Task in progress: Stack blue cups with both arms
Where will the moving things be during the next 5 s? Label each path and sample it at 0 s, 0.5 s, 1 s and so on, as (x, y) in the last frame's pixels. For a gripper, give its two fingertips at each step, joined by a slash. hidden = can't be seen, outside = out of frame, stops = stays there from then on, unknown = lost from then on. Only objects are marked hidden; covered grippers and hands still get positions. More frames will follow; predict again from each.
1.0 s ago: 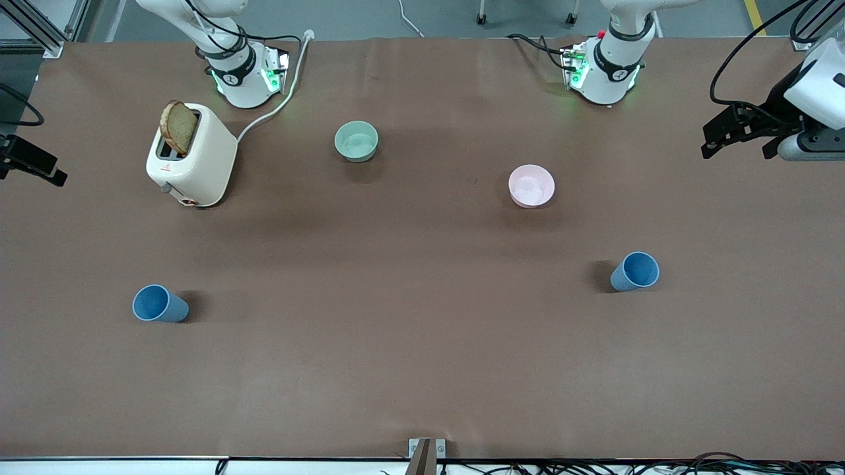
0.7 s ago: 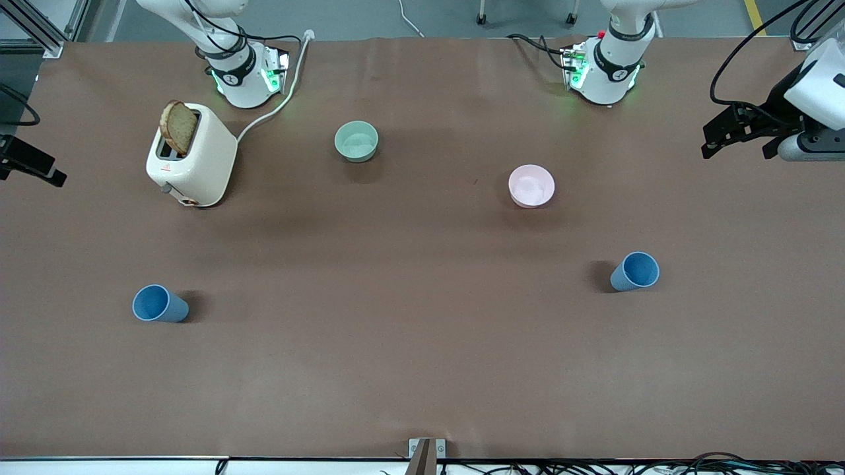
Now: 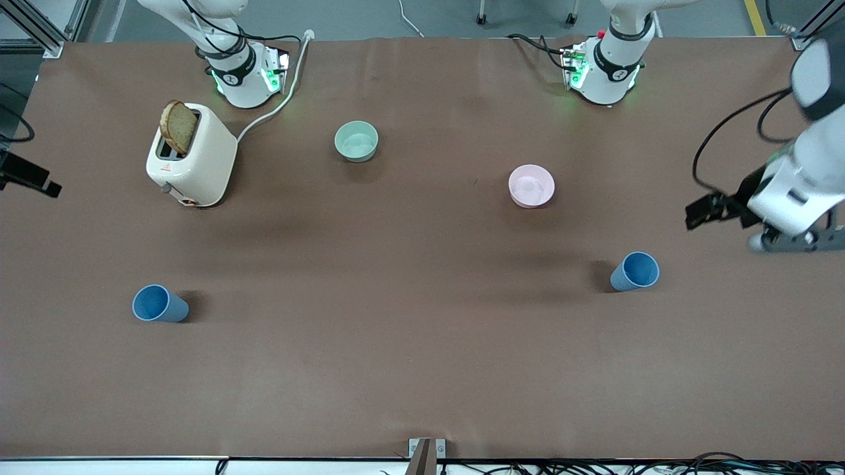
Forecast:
blue cup: (160, 303) (160, 303) (160, 303) (160, 303) (160, 303) (164, 297) (169, 292) (200, 280) (307, 249) (388, 250) (421, 254)
blue cup: (635, 272) (635, 272) (635, 272) (635, 272) (624, 273) (555, 274) (486, 274) (435, 274) stops
robot's left gripper: (689, 226)/(739, 224) (656, 271)/(694, 264) (637, 273)/(667, 267) (634, 270)/(654, 266) (643, 270)/(644, 270) (579, 278)/(581, 277) (461, 258)/(462, 257) (443, 264)/(445, 263) (436, 268)/(453, 255) (494, 237)/(531, 212) (639, 205)/(685, 184)
robot's right gripper: (7, 188)/(58, 195) (57, 279)/(102, 281) (98, 312)/(138, 311) (114, 309)/(152, 306) (128, 309)/(148, 308) (130, 312)/(131, 312) (97, 311)/(99, 311) (186, 278)/(188, 278) (292, 246)/(294, 246) (380, 242)/(382, 243) (411, 251)/(413, 252)

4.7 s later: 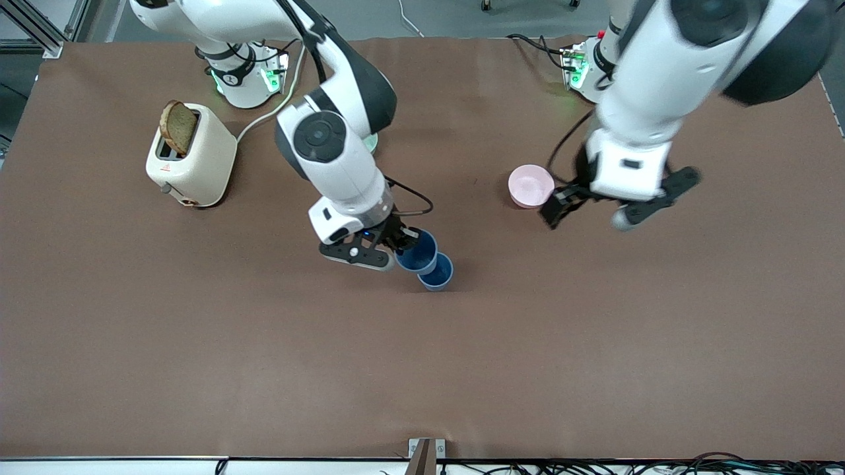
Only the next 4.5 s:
blue cup: (417, 252) (423, 255) (429, 258) (434, 262) stops
robot's left gripper: (551, 223)/(591, 199) (683, 189)/(734, 171) (733, 162)/(793, 154) (707, 167)/(763, 167) (707, 160)/(764, 160) (708, 160)/(765, 160) (712, 161)/(769, 160) (714, 161)/(771, 160) (723, 161)/(781, 159) (720, 157)/(779, 156)
robot's right gripper: (399, 250)/(401, 250) (413, 251)/(415, 251) (412, 255)/(414, 255) (412, 258)/(414, 258) (413, 260)/(418, 261) (389, 261)/(420, 267) (254, 237)/(298, 254) (57, 213)/(110, 225) (28, 178)/(82, 186) (13, 166)/(70, 174)

